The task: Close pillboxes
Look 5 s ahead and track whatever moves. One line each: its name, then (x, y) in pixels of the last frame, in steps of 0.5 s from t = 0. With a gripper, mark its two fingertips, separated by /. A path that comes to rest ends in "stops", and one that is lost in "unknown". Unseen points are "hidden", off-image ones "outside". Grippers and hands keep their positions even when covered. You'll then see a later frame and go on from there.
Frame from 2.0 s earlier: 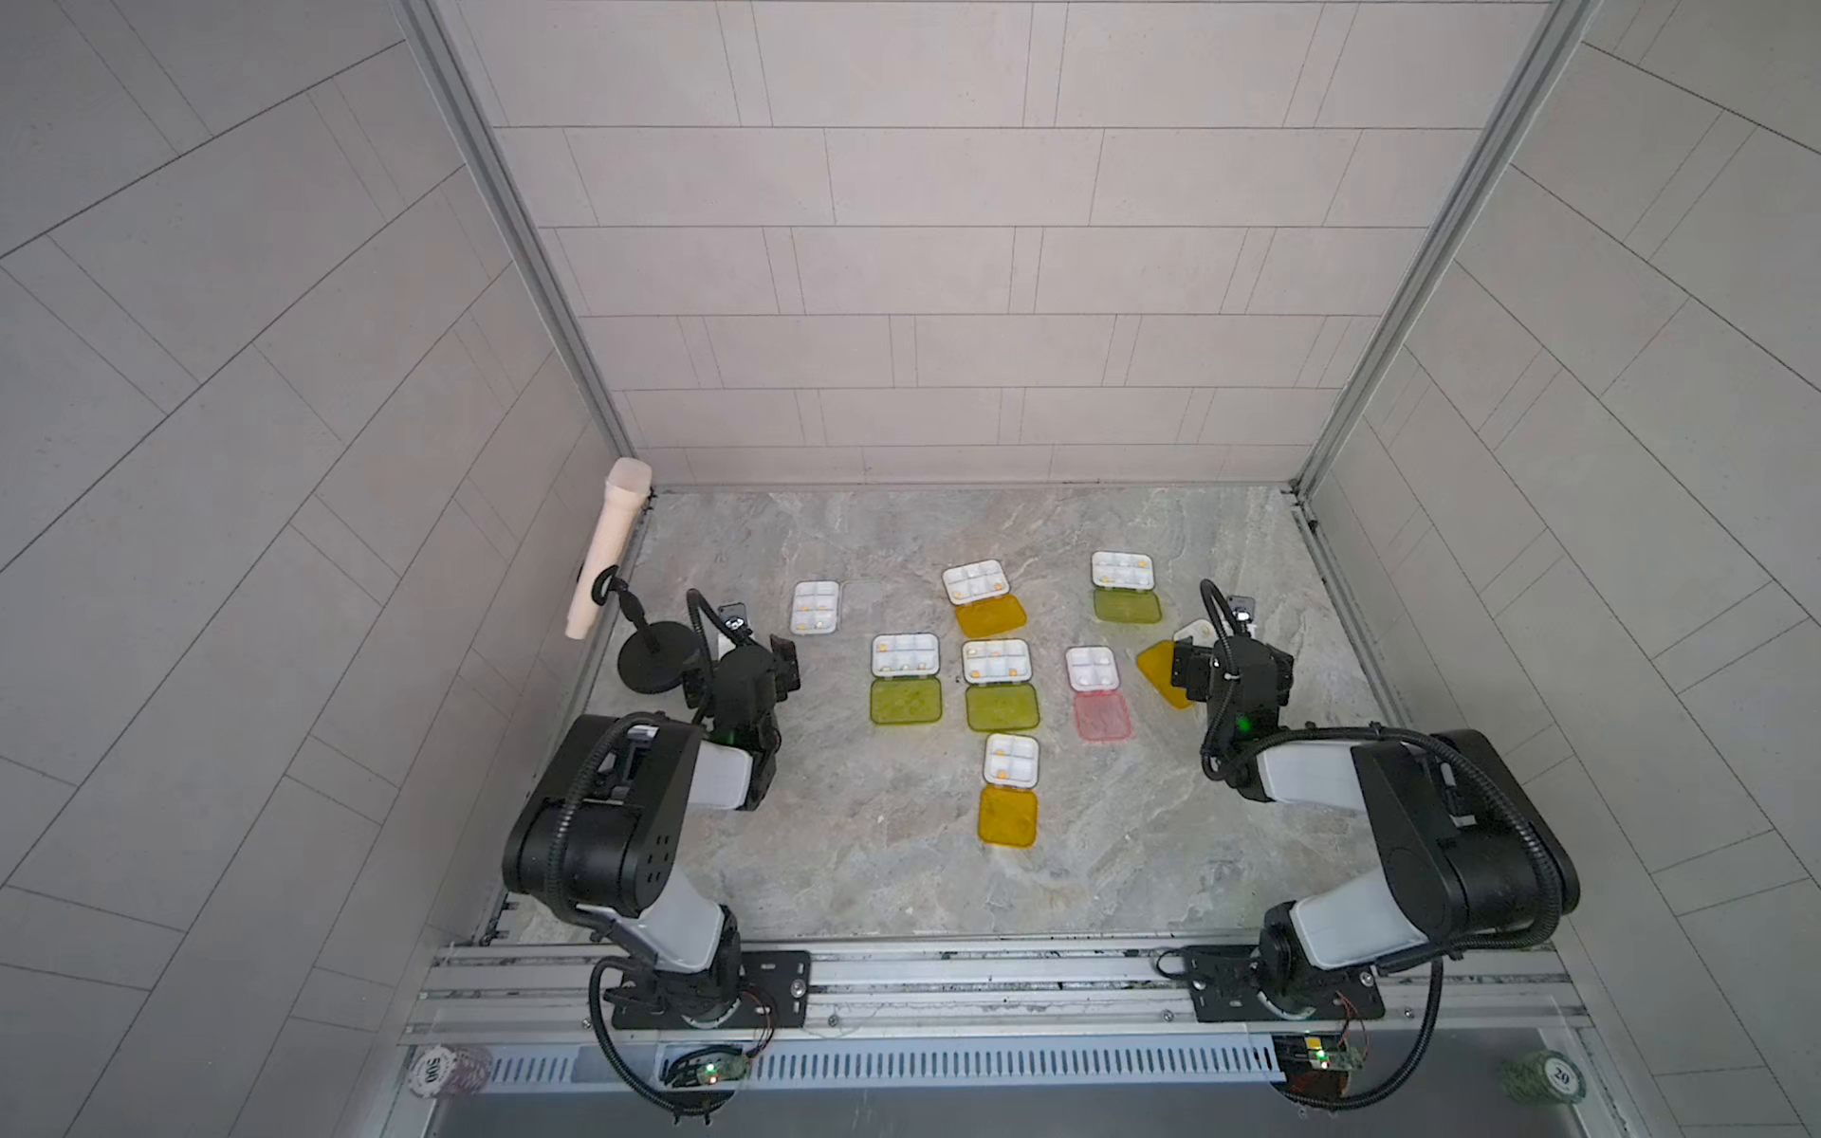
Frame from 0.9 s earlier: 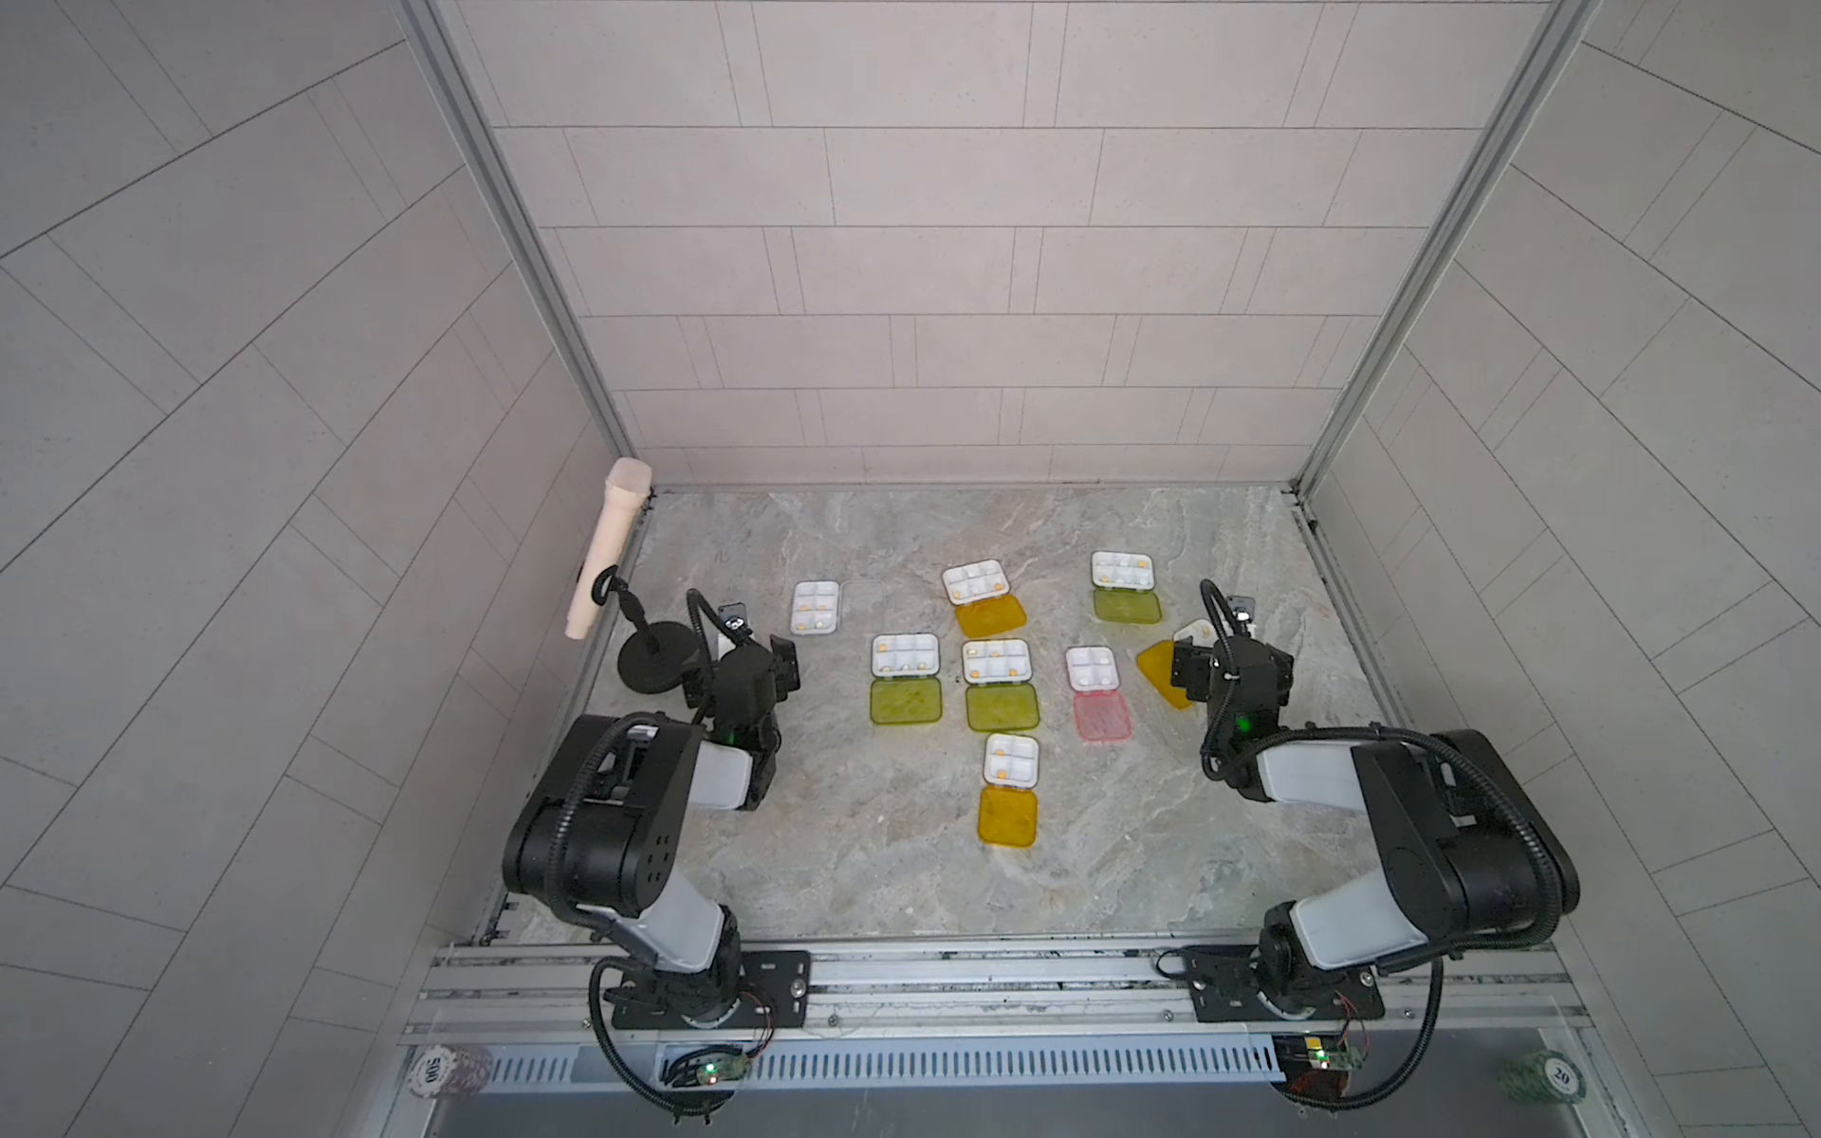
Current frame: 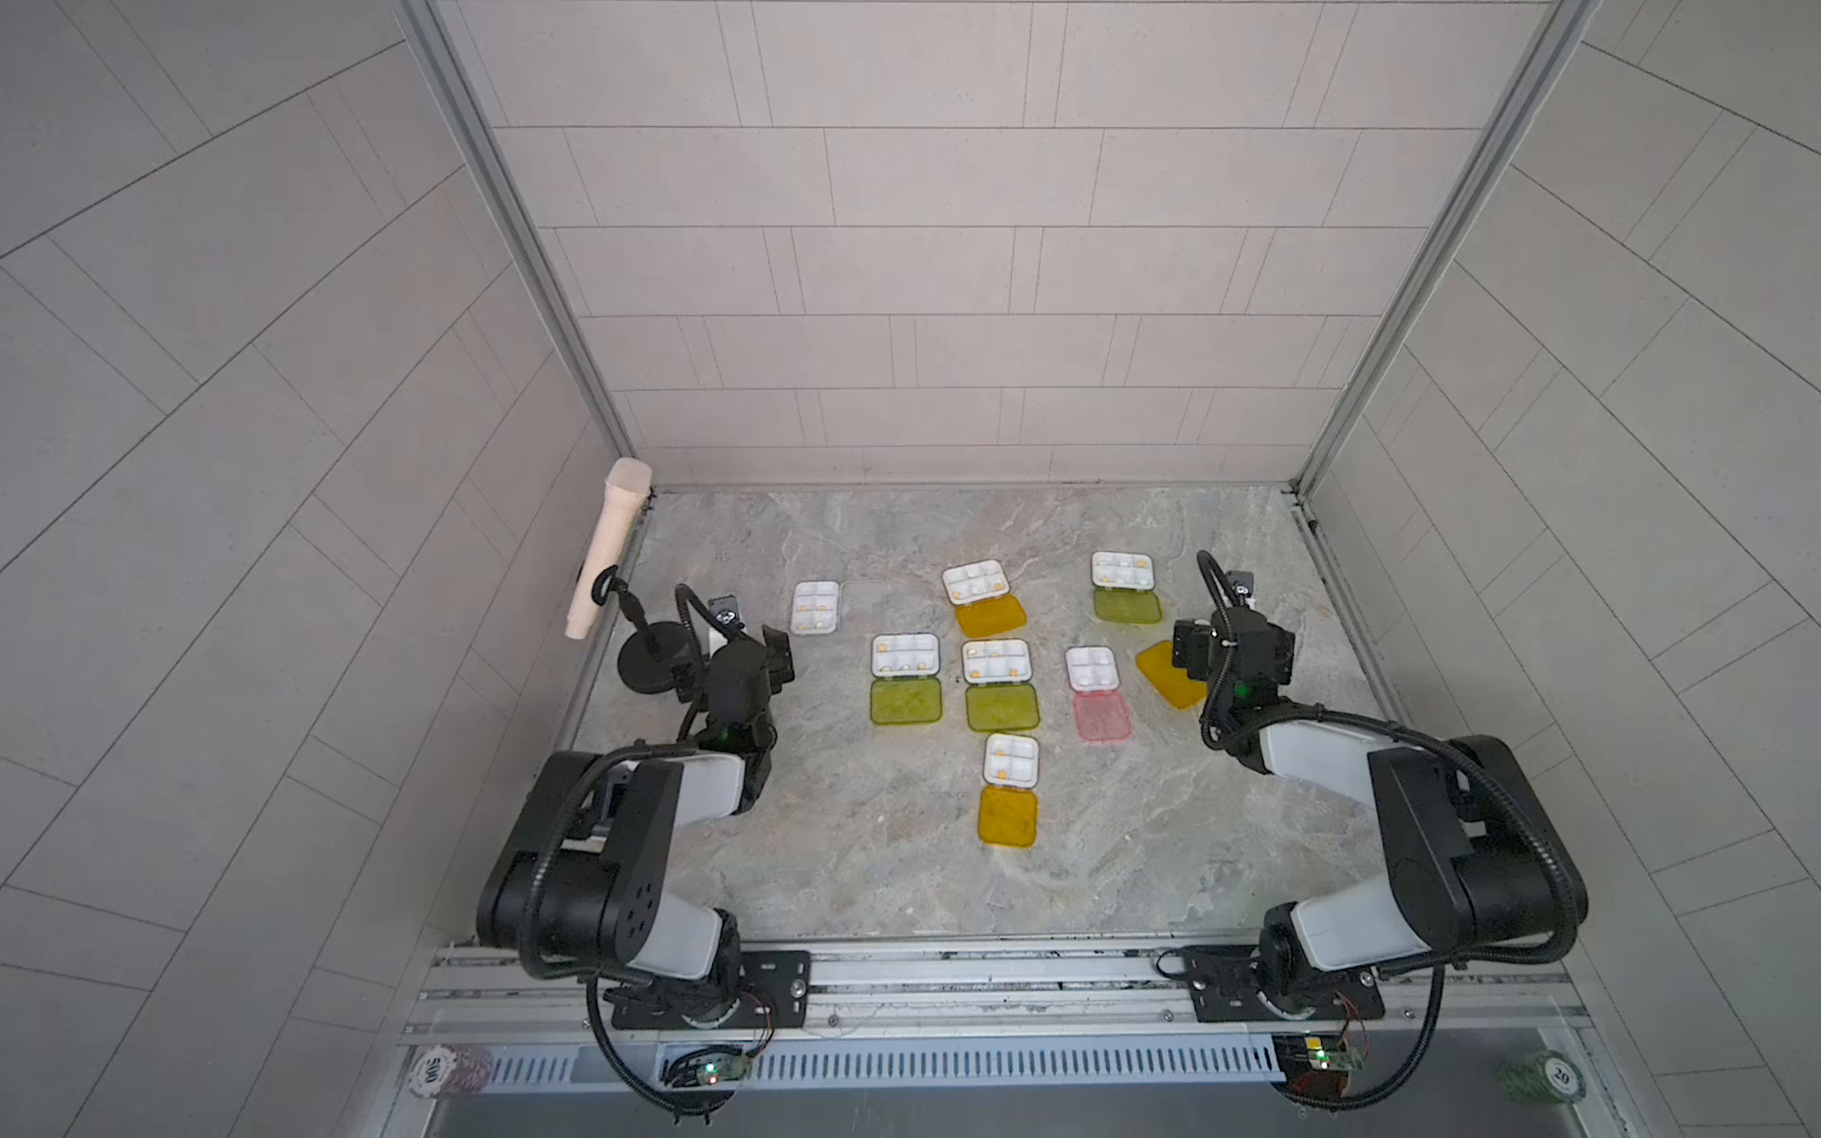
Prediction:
left gripper: (697, 632)/(774, 626) (657, 523)/(751, 521) (748, 541)/(763, 535) (811, 526)/(834, 549) (861, 560)/(883, 589) (882, 568)/(907, 600) (881, 565)/(909, 597) (876, 560)/(906, 592) (870, 556)/(902, 587) (862, 552)/(893, 583) (888, 611)/(911, 639)
right gripper: (1184, 623)/(1272, 632) (1209, 541)/(1303, 549) (1158, 620)/(1175, 595) (1093, 697)/(1090, 654) (1050, 747)/(1040, 702) (1019, 770)/(1010, 729) (992, 778)/(982, 741) (966, 782)/(953, 749) (947, 791)/(934, 760) (939, 805)/(928, 777) (968, 803)/(964, 774)

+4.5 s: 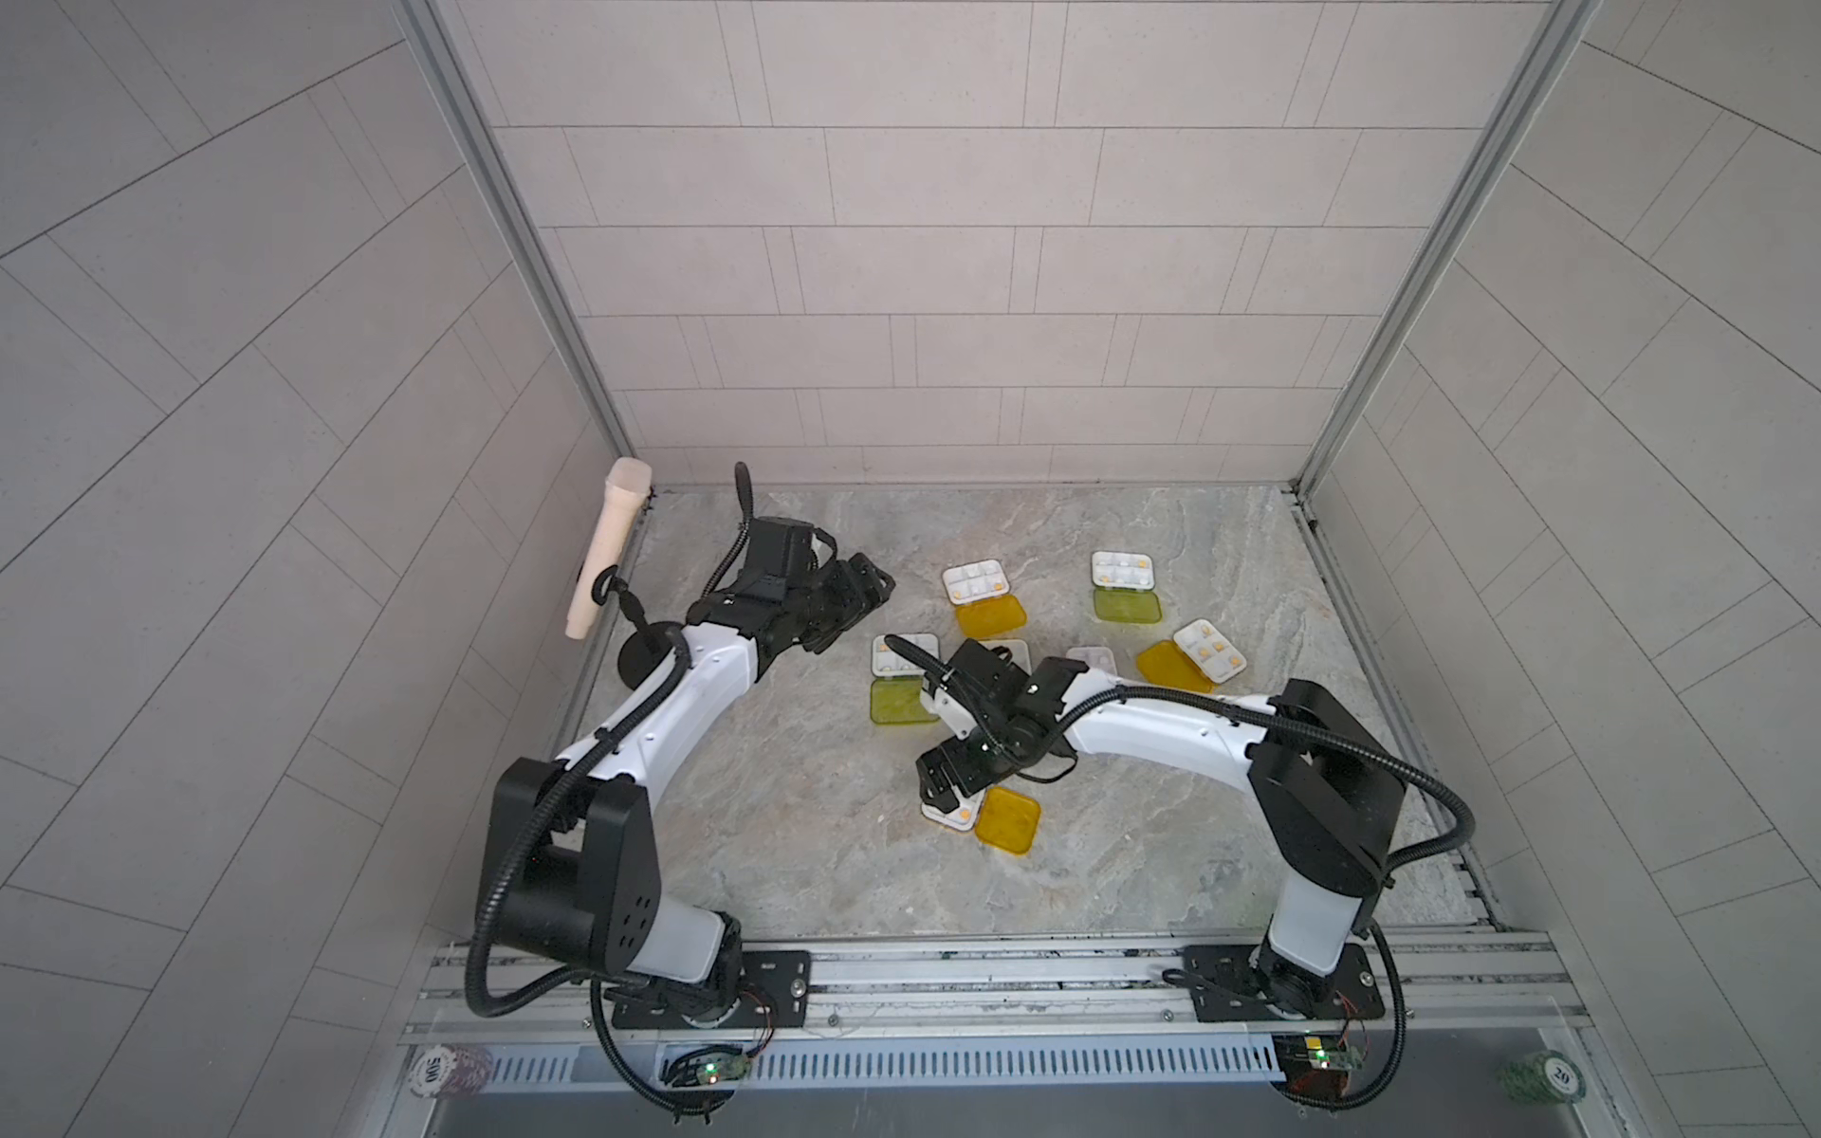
left gripper: (862, 552)/(893, 583) (888, 611)/(911, 639) (913, 670)/(929, 695) (939, 728)/(947, 751) (937, 732)/(946, 756) (944, 737)/(953, 764) (952, 741)/(963, 770) stops
right gripper: (939, 805)/(928, 777) (968, 803)/(964, 774) (998, 801)/(1000, 771) (1027, 799)/(1036, 768) (1024, 803)/(1032, 771) (1010, 805)/(1026, 771) (997, 803)/(1020, 770) (990, 796)/(1015, 768) (987, 793)/(1012, 765) stops

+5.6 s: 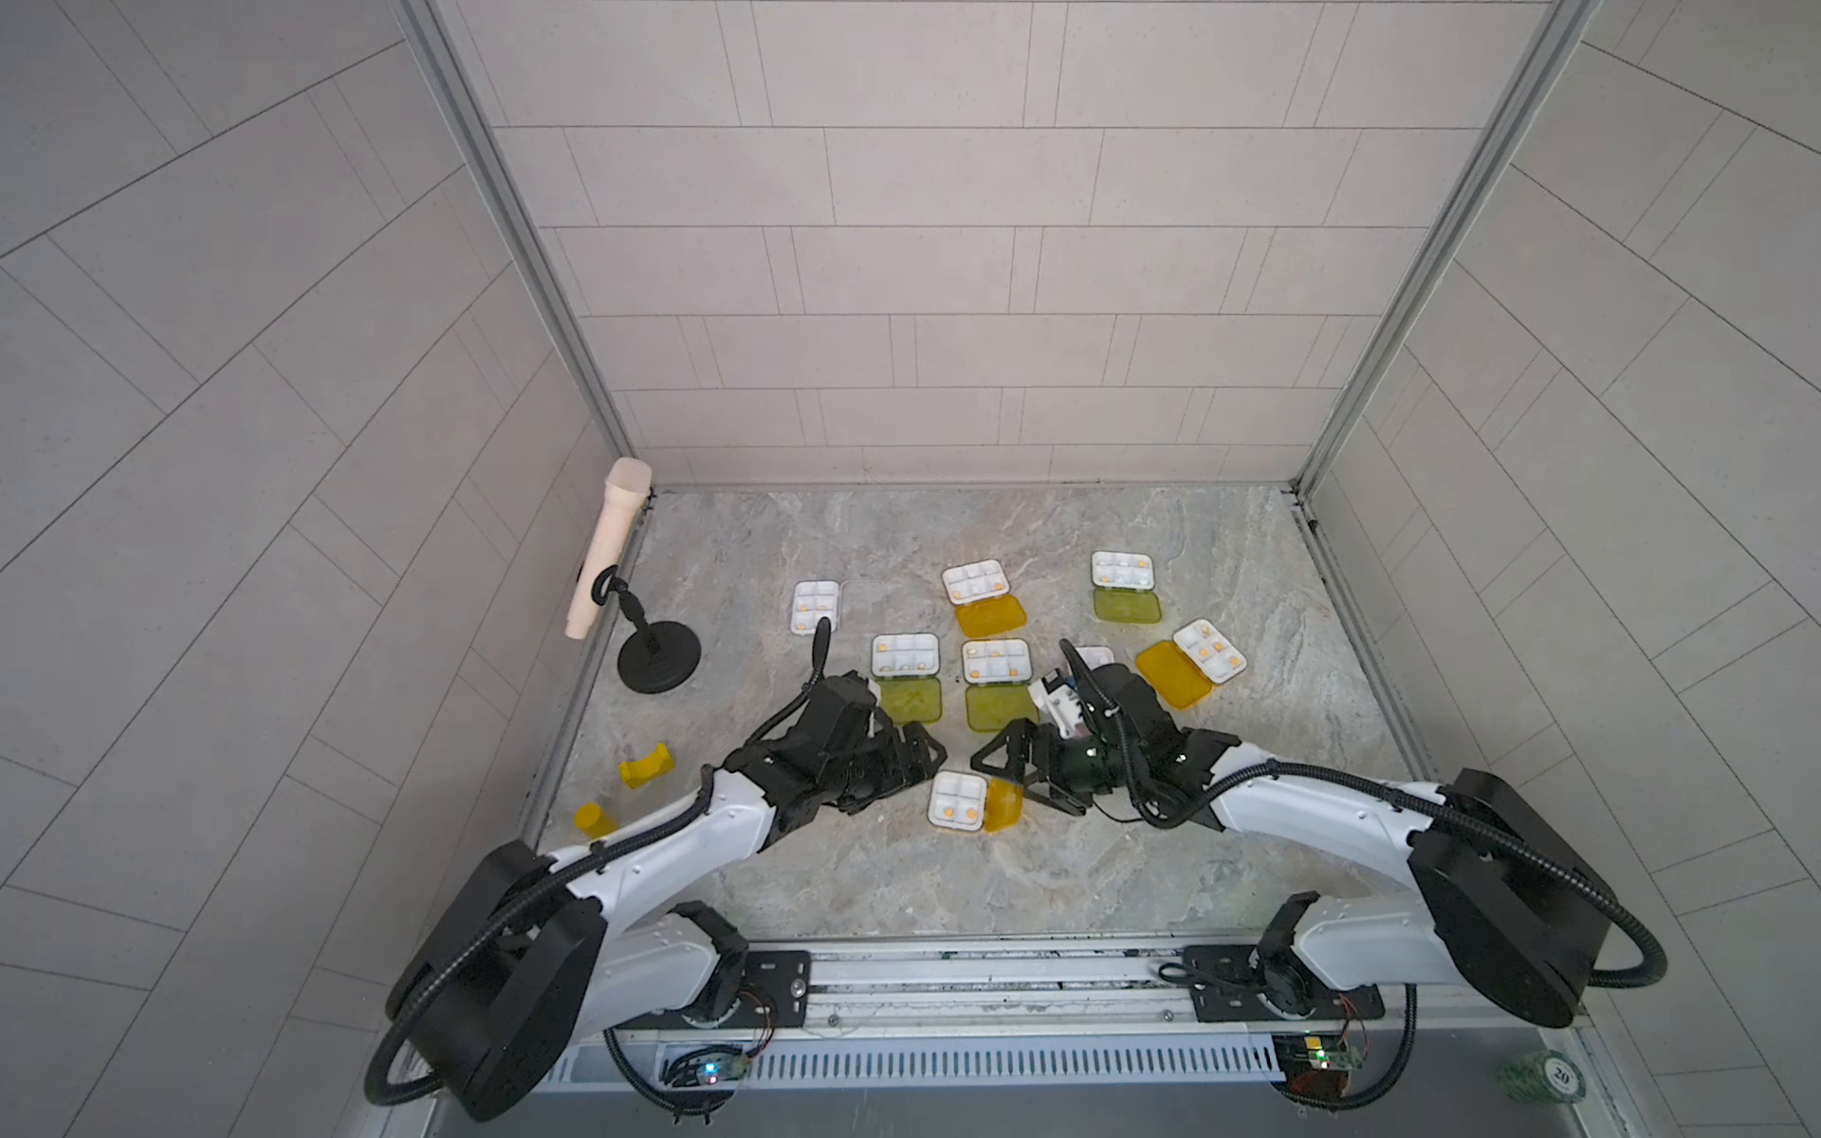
left gripper: (925, 725)/(947, 754) (893, 709)/(919, 738) (876, 706)/(901, 734) (861, 711)/(884, 737) (854, 714)/(877, 737) (854, 714)/(876, 737) (844, 713)/(866, 736) (832, 712)/(855, 735) (819, 710)/(841, 731) stops
right gripper: (970, 762)/(996, 737) (944, 764)/(968, 736) (926, 783)/(947, 748) (953, 828)/(942, 783) (951, 829)/(934, 783) (953, 830)/(936, 785) (949, 832)/(932, 786) (945, 833)/(927, 787) (935, 836)/(917, 791) stops

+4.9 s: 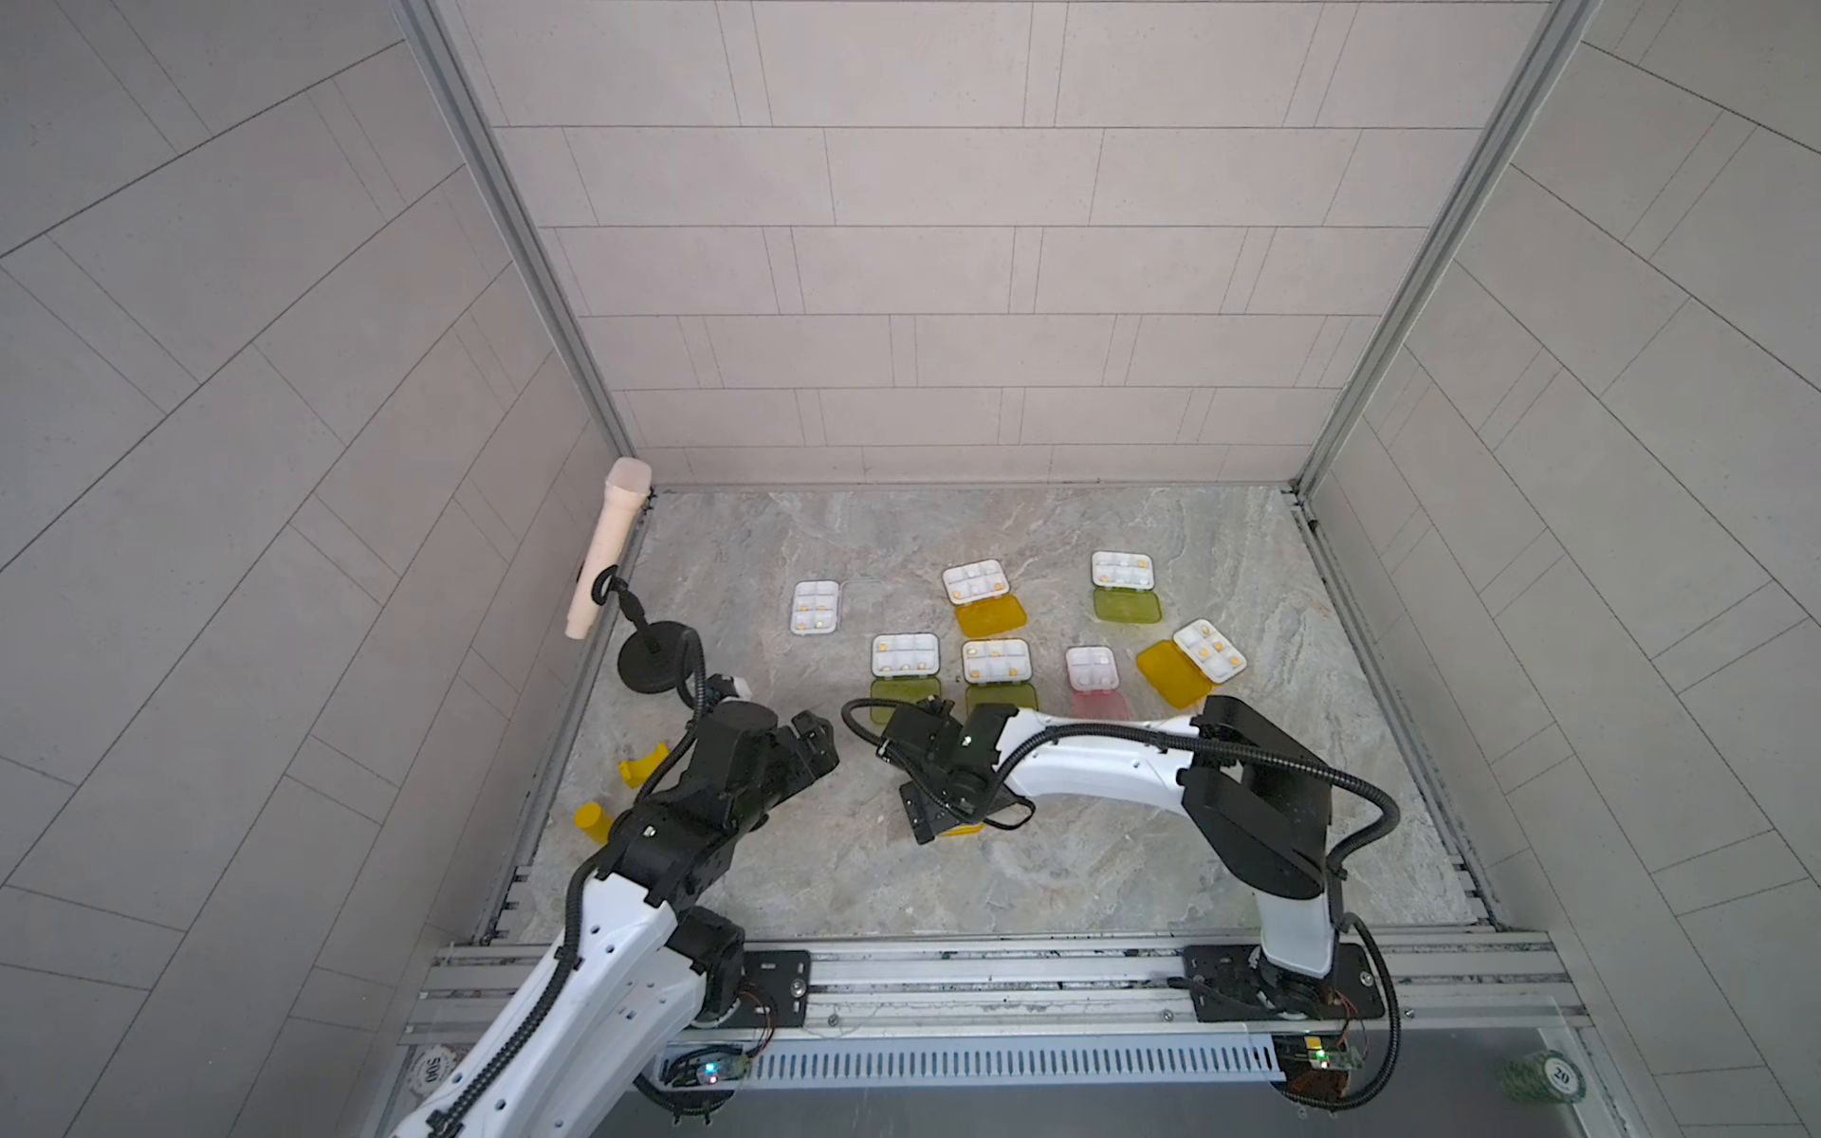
small pillbox with orange lid: (953, 808) hidden (979, 785) (1017, 714) (1047, 604) (1059, 578) stops
left gripper: (808, 711)/(831, 728) (811, 711)/(833, 728) (813, 706)/(836, 726) (819, 703)/(841, 723) (829, 689)/(849, 710) (834, 680)/(854, 706) (839, 671)/(859, 697) (843, 659)/(863, 684) (844, 642)/(864, 666) (848, 606)/(868, 629) (896, 535)/(919, 566)
right gripper: (925, 842)/(908, 797) (930, 840)/(915, 799) (950, 820)/(936, 777) (991, 740)/(979, 698) (1021, 620)/(1015, 581) (1033, 592)/(1027, 555) (1029, 594)/(1024, 557) (1028, 594)/(1022, 557) (1031, 591)/(1025, 554) (1041, 586)/(1036, 546) (1039, 646)/(1033, 606)

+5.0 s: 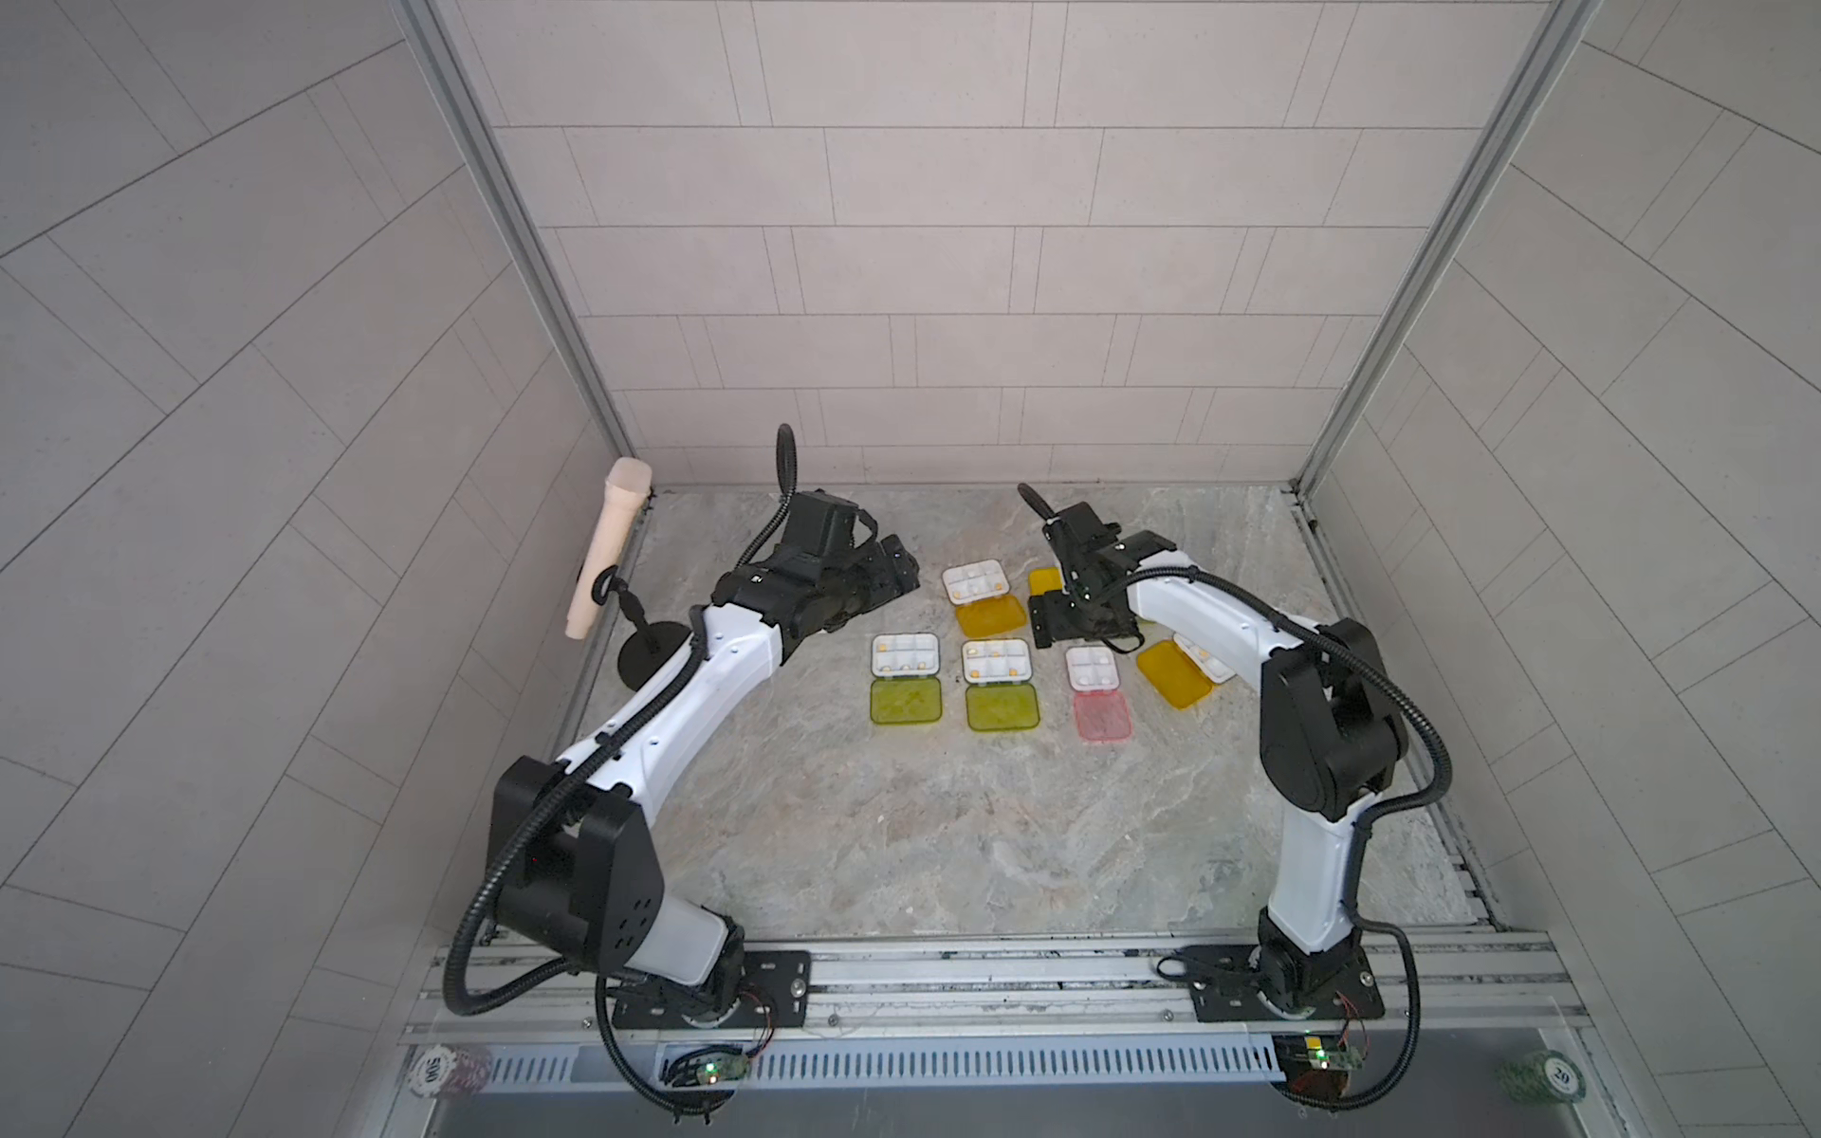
pillbox with green lid: (999, 686) (999, 686) (999, 686) (999, 691) (999, 691) (999, 691) (999, 691) (1000, 697) (1006, 723) (1012, 749) (1019, 776)
right gripper: (1039, 646)/(1033, 606) (1019, 649)/(1016, 609) (1007, 643)/(1004, 603) (1002, 663)/(996, 626) (999, 649)/(993, 609) (1002, 654)/(996, 617) (1001, 652)/(995, 615) (997, 649)/(991, 609) (988, 678)/(978, 640) (979, 708)/(966, 670) (973, 741)/(959, 704)

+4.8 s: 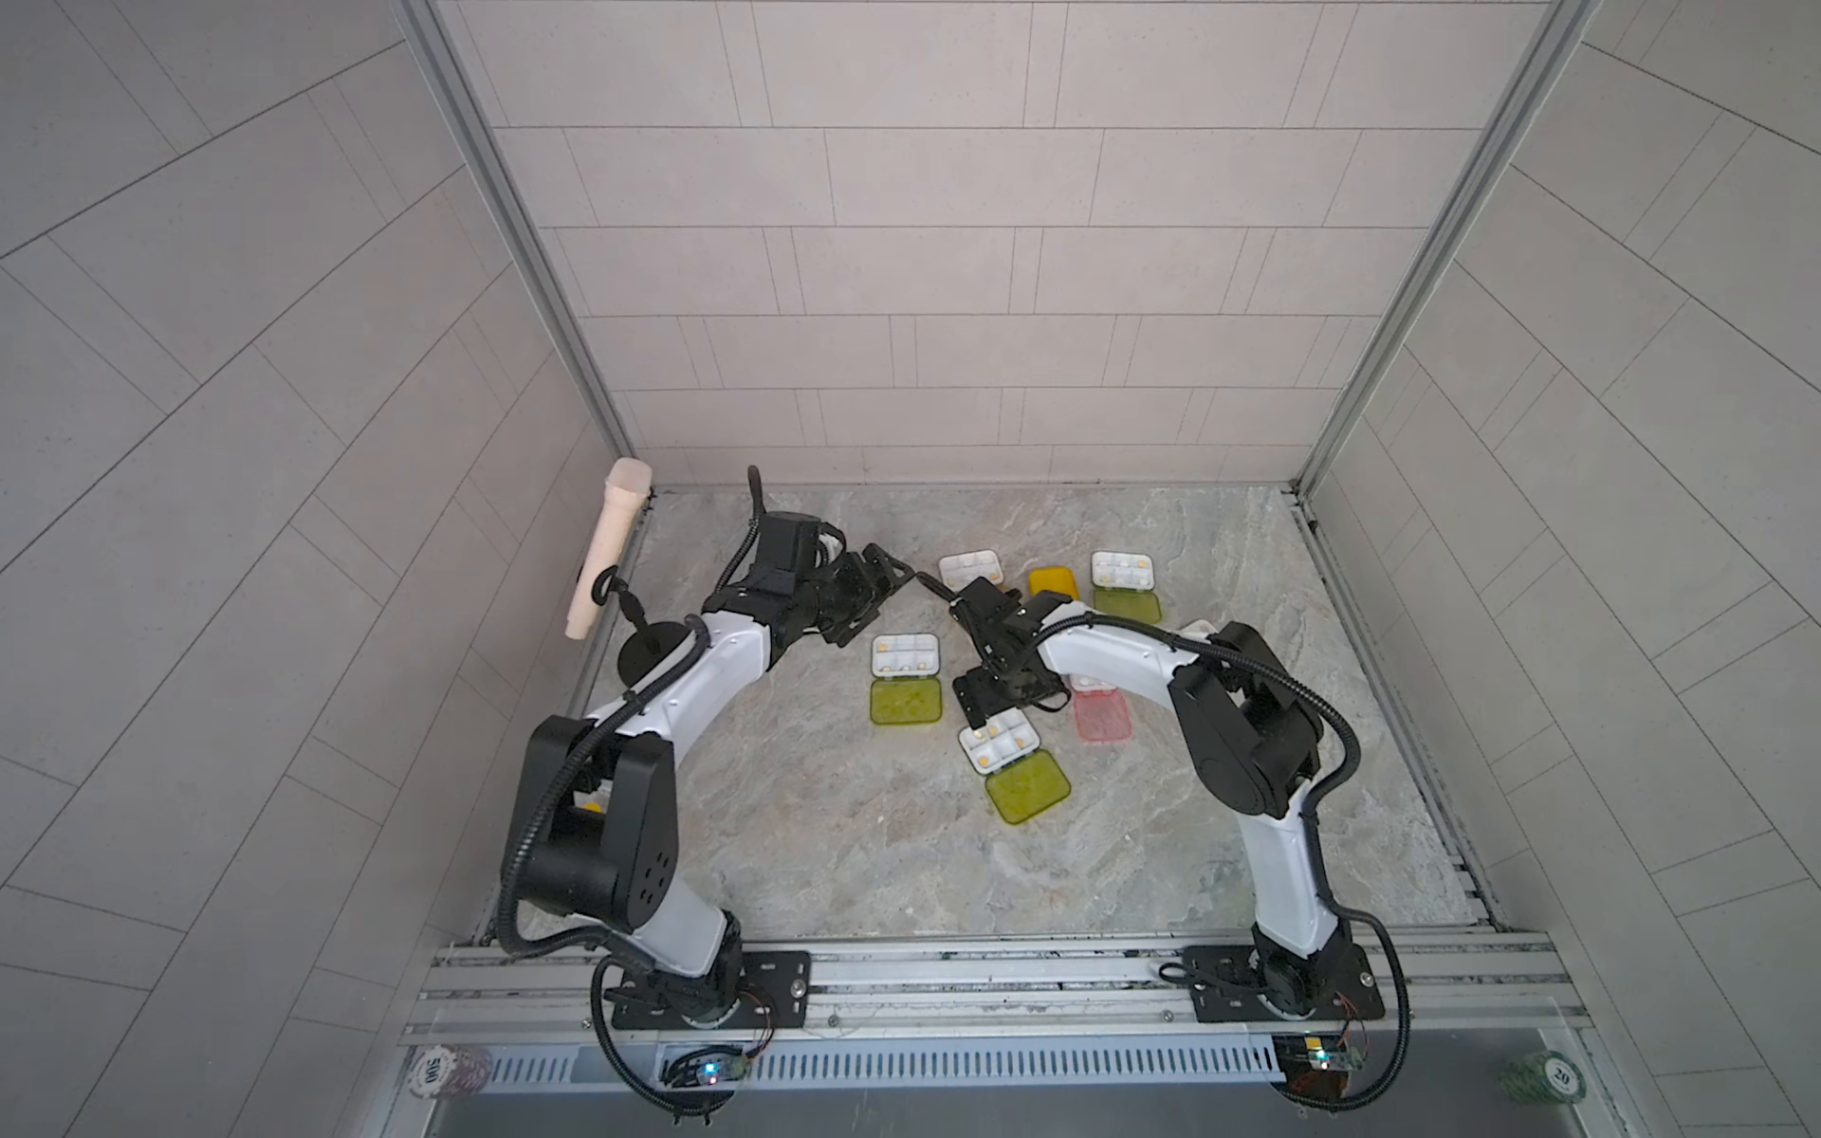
pillbox with green lid: (1016, 765) (1024, 791) (1019, 817) (1019, 817) (1019, 817) (1020, 813) (1027, 791) stops
left gripper: (874, 541)/(916, 572) (874, 541)/(916, 572) (865, 541)/(905, 572) (861, 539)/(901, 570) (859, 538)/(899, 569) (859, 538)/(899, 569) (862, 541)/(902, 572) (899, 552)/(933, 586) (947, 639)/(971, 673) (985, 711)/(1002, 746) (989, 724)/(1007, 760)
right gripper: (973, 725)/(959, 688) (973, 765)/(959, 728) (967, 791)/(956, 754) (1019, 857)/(1001, 818) (1043, 901)/(1020, 861) (1041, 898)/(1018, 859) (1064, 871)/(1044, 831) (1087, 845)/(1067, 799) (1066, 817)/(1067, 777) (1048, 793)/(1065, 759) (1037, 787)/(1055, 756)

